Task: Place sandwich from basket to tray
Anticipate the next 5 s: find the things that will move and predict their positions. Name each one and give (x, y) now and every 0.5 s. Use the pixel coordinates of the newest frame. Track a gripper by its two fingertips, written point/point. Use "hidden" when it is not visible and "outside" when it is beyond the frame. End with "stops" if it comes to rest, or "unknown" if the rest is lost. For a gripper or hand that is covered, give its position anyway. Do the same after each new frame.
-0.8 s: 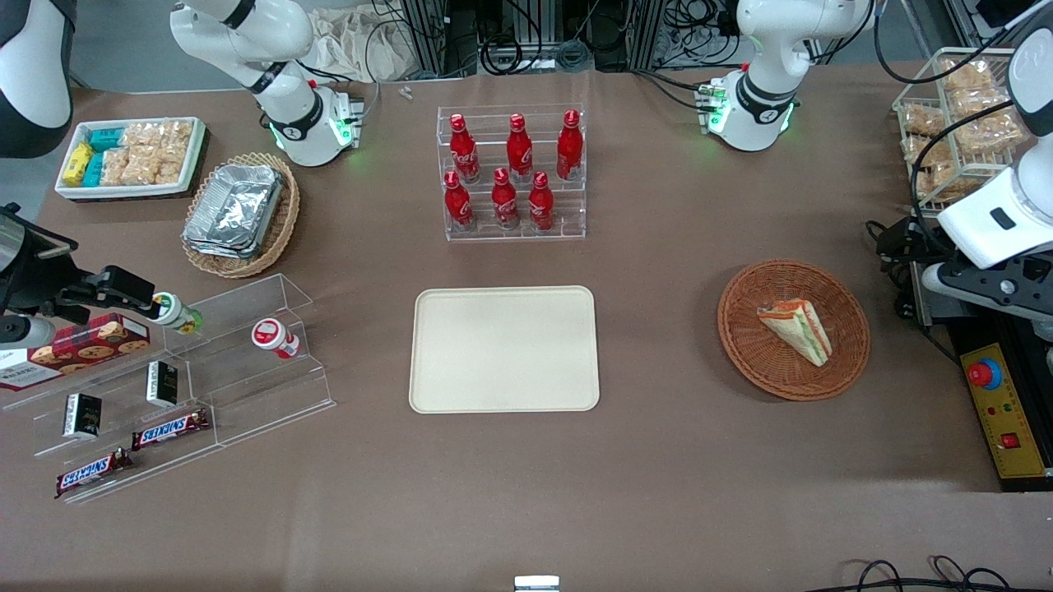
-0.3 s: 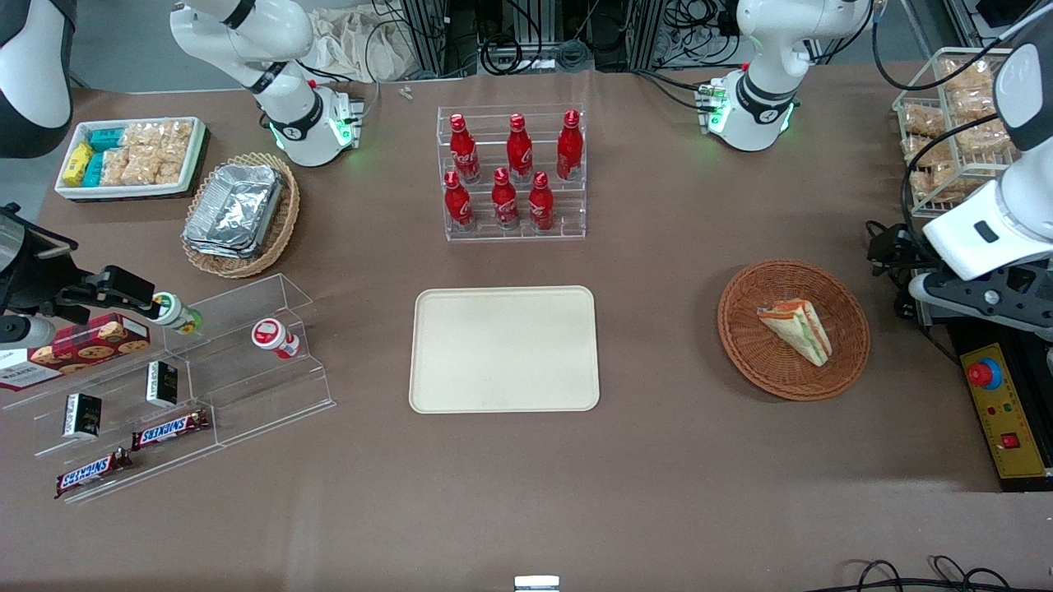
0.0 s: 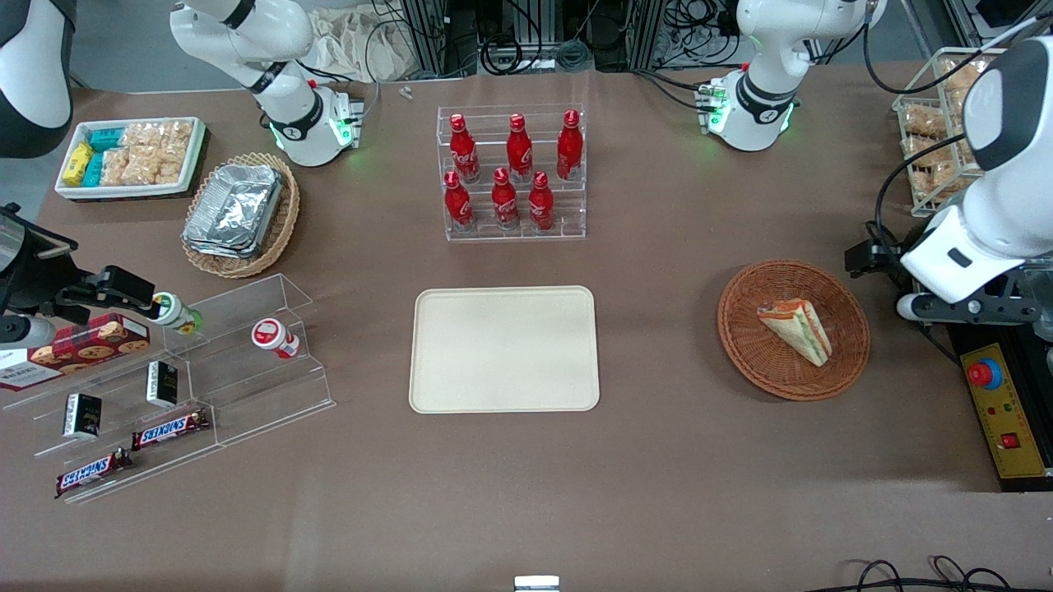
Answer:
wrapped triangular sandwich: (798, 329) (798, 329) (798, 329) (798, 329) (798, 329) (798, 329) (800, 330) (828, 318) (836, 291) (656, 308) (577, 347)
gripper: (853, 273)/(919, 275) (821, 295)/(869, 270) (809, 309)/(843, 277) (801, 333)/(823, 295) (794, 334)/(814, 297) (792, 335)/(810, 300) (793, 329)/(801, 313) (822, 313)/(828, 304) (830, 276)/(841, 270) (648, 282)/(659, 281) (571, 330)/(580, 329)

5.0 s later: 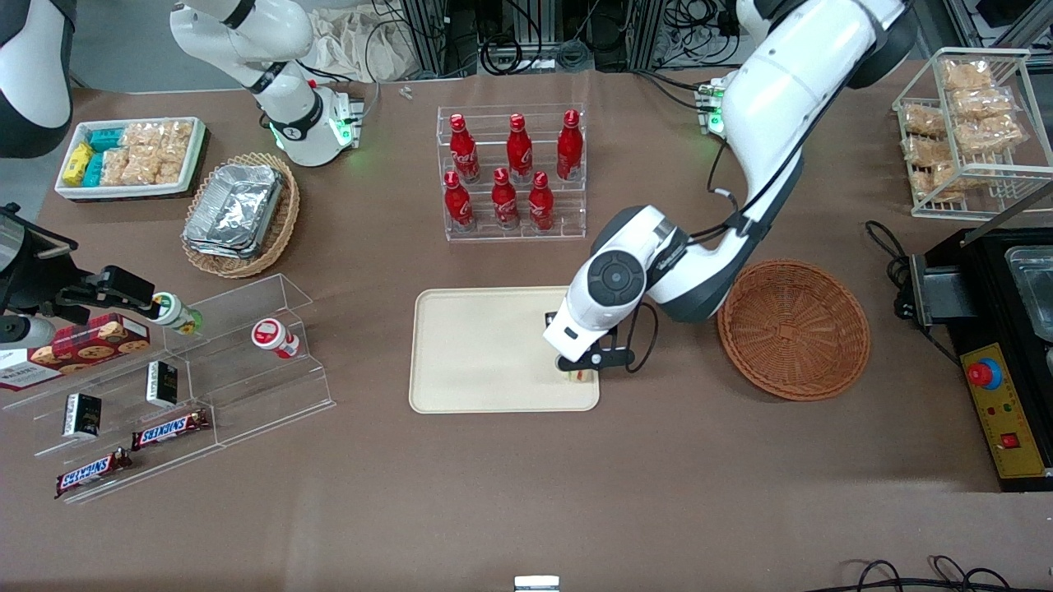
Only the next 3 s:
gripper: (572, 329)/(581, 327) (568, 336)/(577, 335) (562, 341)/(592, 337) (555, 344)/(600, 339) (620, 340)/(674, 330) (753, 293)/(816, 294) (868, 268)/(934, 279)

